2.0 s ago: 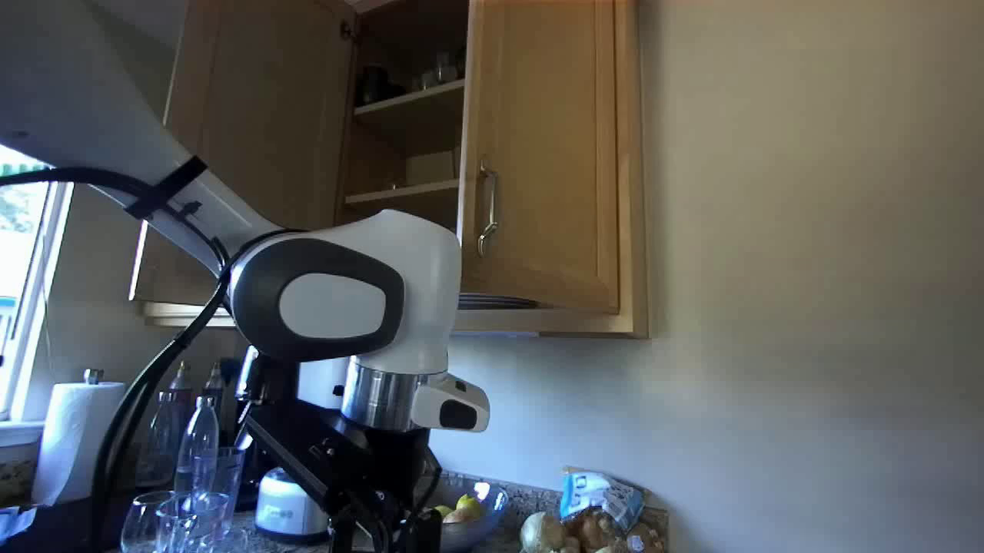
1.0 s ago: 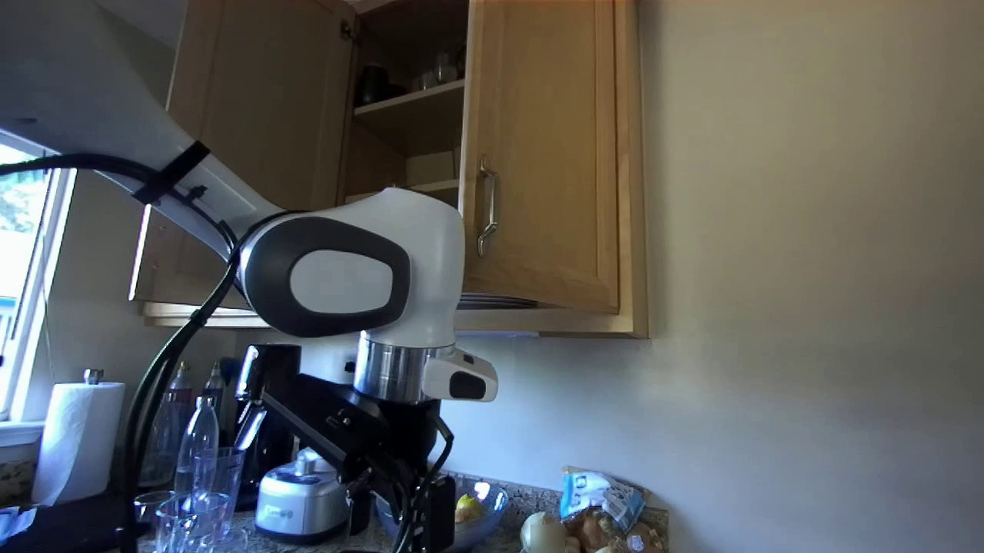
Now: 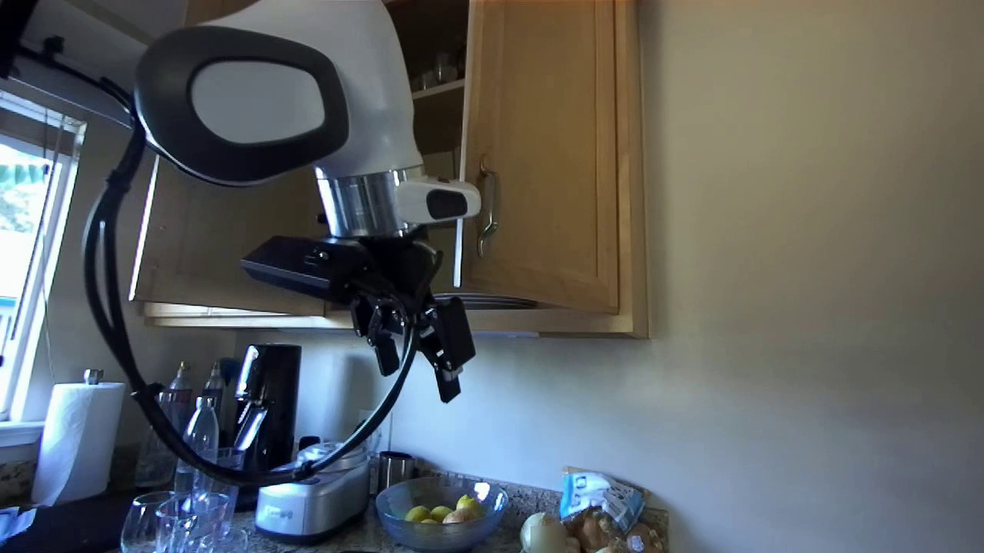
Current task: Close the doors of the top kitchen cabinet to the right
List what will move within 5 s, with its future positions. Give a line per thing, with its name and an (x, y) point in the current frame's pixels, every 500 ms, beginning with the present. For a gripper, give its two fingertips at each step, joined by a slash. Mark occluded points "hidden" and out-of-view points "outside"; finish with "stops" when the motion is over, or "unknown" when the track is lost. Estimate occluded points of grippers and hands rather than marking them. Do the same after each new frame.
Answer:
wooden cabinet door with metal handle: (541, 152) (541, 152) (541, 152) (541, 152) (538, 152) (521, 154) stops
gripper: (451, 395)/(395, 373) (442, 298)/(384, 290) (424, 204)/(363, 211) (465, 238)/(411, 239) (485, 263)/(434, 258) (435, 281)/(390, 270) (381, 296)/(337, 279) (368, 362)/(325, 337) (341, 388)/(296, 361) (323, 379)/(272, 357) (319, 376)/(267, 355)

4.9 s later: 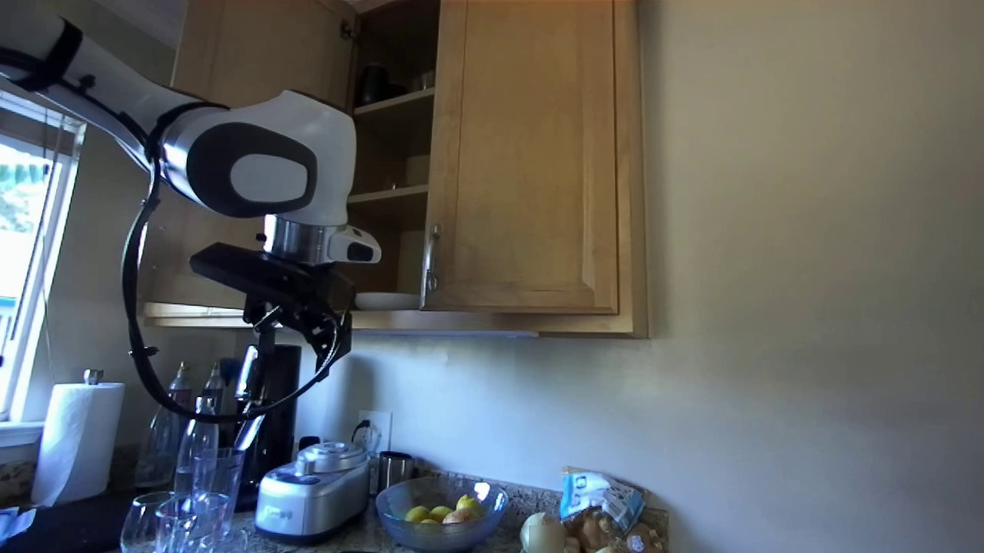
gripper: (321, 378)/(269, 356) (286, 344)/(229, 327) (244, 294)/(177, 282) (240, 275)/(170, 266) (247, 268)/(179, 260) (253, 262)/(186, 254) (250, 251)/(183, 245) (256, 262)/(196, 256) (262, 264)/(203, 259) (252, 267)/(194, 262) (215, 261)/(156, 254)

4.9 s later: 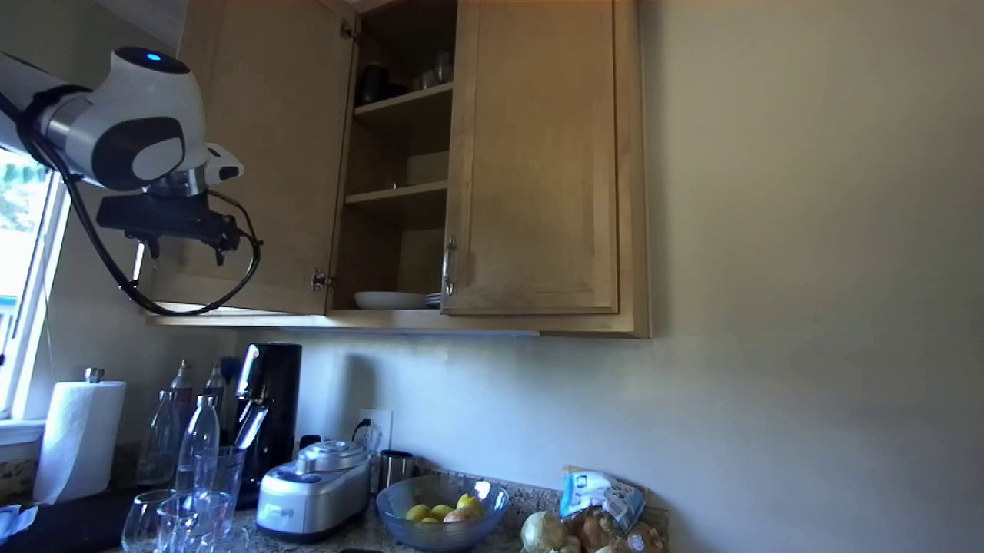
wooden cabinet door with metal handle: (249, 158) (249, 158) (249, 158) (249, 158) (254, 158) (273, 158) (313, 157) (340, 157) stops
gripper: (219, 262)/(159, 255) (184, 264)/(127, 253) (186, 255)/(132, 244) (195, 257)/(144, 247) (209, 252)/(158, 244) (248, 244)/(200, 238) (319, 244)/(276, 239) (361, 246)/(321, 244) (342, 287)/(300, 281) (278, 313)/(230, 297) (278, 283)/(254, 278)

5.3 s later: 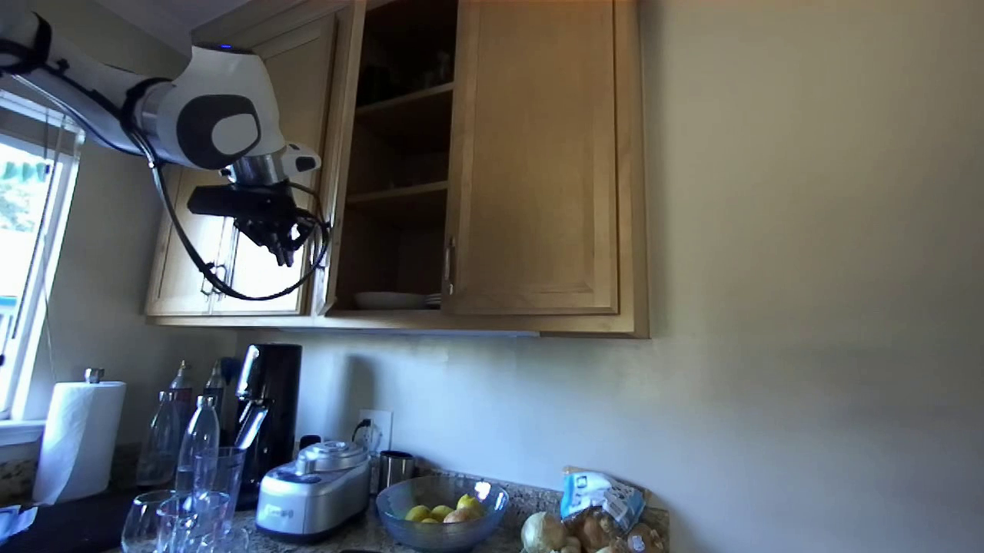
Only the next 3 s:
wooden cabinet door with metal handle: (343, 157) (359, 157) (377, 158) (385, 159) stops
gripper: (291, 265)/(284, 264) (334, 235)/(333, 235) (384, 245)/(382, 245) (402, 255)/(401, 255) (372, 272)/(371, 272) (314, 306)/(294, 302) (297, 354)/(252, 337)

